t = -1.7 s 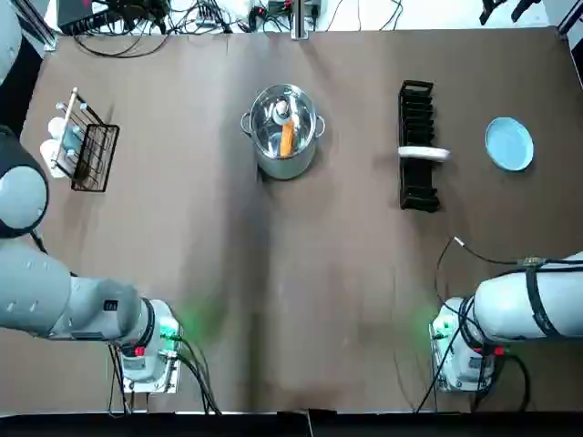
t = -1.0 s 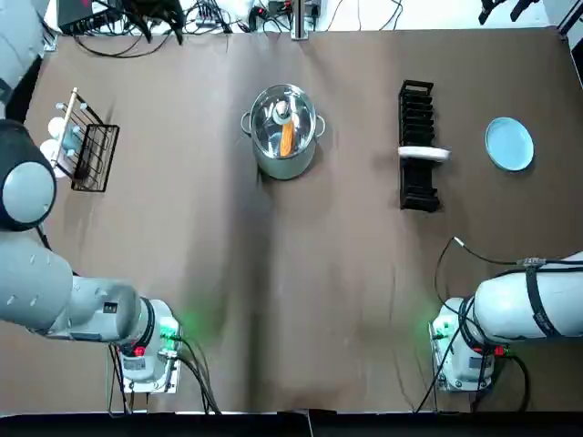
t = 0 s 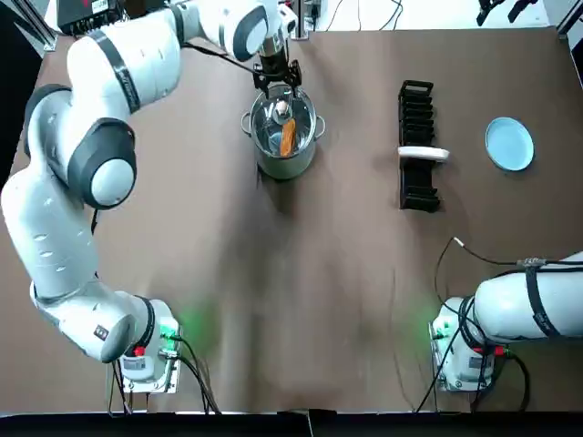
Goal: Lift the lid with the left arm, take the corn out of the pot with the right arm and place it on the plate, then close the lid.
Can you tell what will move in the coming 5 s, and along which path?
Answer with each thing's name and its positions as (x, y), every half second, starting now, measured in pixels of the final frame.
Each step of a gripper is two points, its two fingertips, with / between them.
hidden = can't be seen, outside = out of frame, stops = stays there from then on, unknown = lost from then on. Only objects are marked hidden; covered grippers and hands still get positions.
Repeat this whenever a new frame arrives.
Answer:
glass pot lid: (283, 120) (283, 120) (283, 120) (283, 120) (283, 120) (259, 98) (224, 78) (193, 72) (175, 70) stops
left gripper: (267, 97)/(296, 96) (268, 104)/(297, 103) (268, 111)/(297, 110) (271, 116)/(295, 114) (275, 116)/(290, 114) (251, 92)/(266, 90) (215, 70)/(230, 68) (183, 64)/(198, 62) (165, 62)/(179, 61) (167, 65)/(182, 63) (168, 67)/(183, 65)
right gripper: (479, 26)/(510, 23) (473, 28)/(504, 24) (468, 30)/(498, 26) (463, 31)/(493, 27) (460, 27)/(490, 22) (437, 23)/(466, 20) (404, 32)/(433, 31) (374, 50)/(405, 49) (346, 59)/(378, 60) (315, 69)/(346, 72) (293, 87)/(320, 91)

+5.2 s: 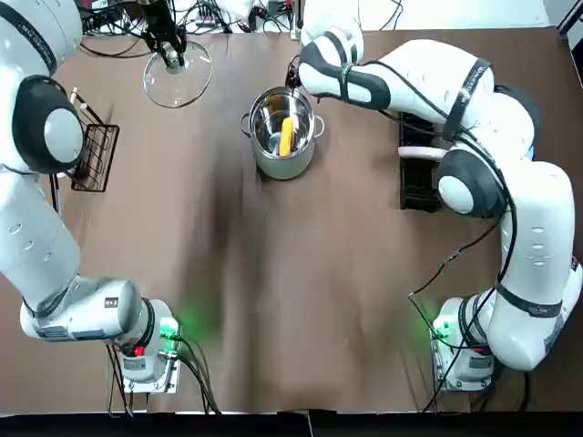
glass pot lid: (179, 74) (178, 74) (177, 74) (176, 74) (176, 74) (182, 73) (193, 72) (233, 82) (273, 99) (284, 111) (285, 117)
orange-yellow corn cob: (287, 137) (287, 137) (287, 137) (287, 137) (287, 137) (288, 127) (290, 111) (330, 68) (410, 37) (477, 61) (505, 101)
left gripper: (169, 67)/(183, 66) (168, 67)/(183, 66) (168, 67)/(182, 66) (167, 67)/(182, 66) (167, 67)/(181, 66) (173, 66)/(188, 64) (183, 64)/(198, 63) (223, 74)/(238, 72) (263, 92)/(278, 90) (275, 105)/(290, 103) (277, 111)/(291, 109)
right gripper: (286, 95)/(312, 99) (280, 110)/(305, 114) (276, 124)/(301, 128) (277, 133)/(300, 137) (279, 136)/(296, 139) (282, 124)/(296, 127) (283, 104)/(298, 108) (323, 61)/(339, 64) (402, 30)/(419, 34) (469, 56)/(485, 60) (497, 102)/(512, 100)

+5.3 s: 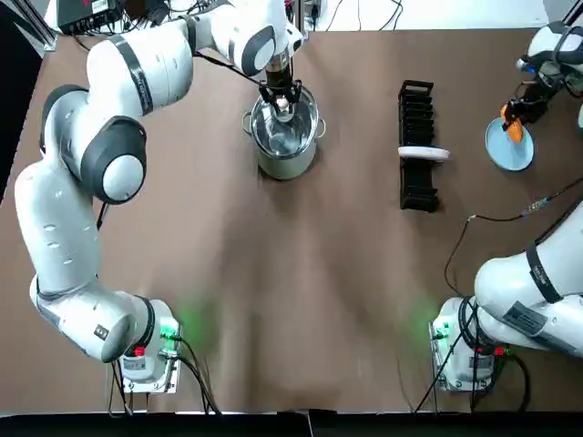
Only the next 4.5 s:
orange-yellow corn cob: (512, 123) (512, 135) (509, 141) stops
left gripper: (277, 113)/(291, 111) (276, 115)/(291, 113) (276, 116)/(291, 114) (273, 114)/(293, 112) (269, 108)/(295, 106) (236, 75)/(265, 76) (186, 41)/(217, 43) (160, 37)/(193, 40) (135, 34)/(169, 36) (132, 32)/(165, 34)
right gripper: (505, 127)/(518, 121) (505, 139)/(519, 133) (501, 145)/(516, 139) (501, 143)/(518, 140) (503, 130)/(524, 131) (489, 95)/(513, 96) (469, 61)/(496, 60) (473, 42)/(503, 41) (477, 23)/(510, 21) (473, 29)/(506, 26)

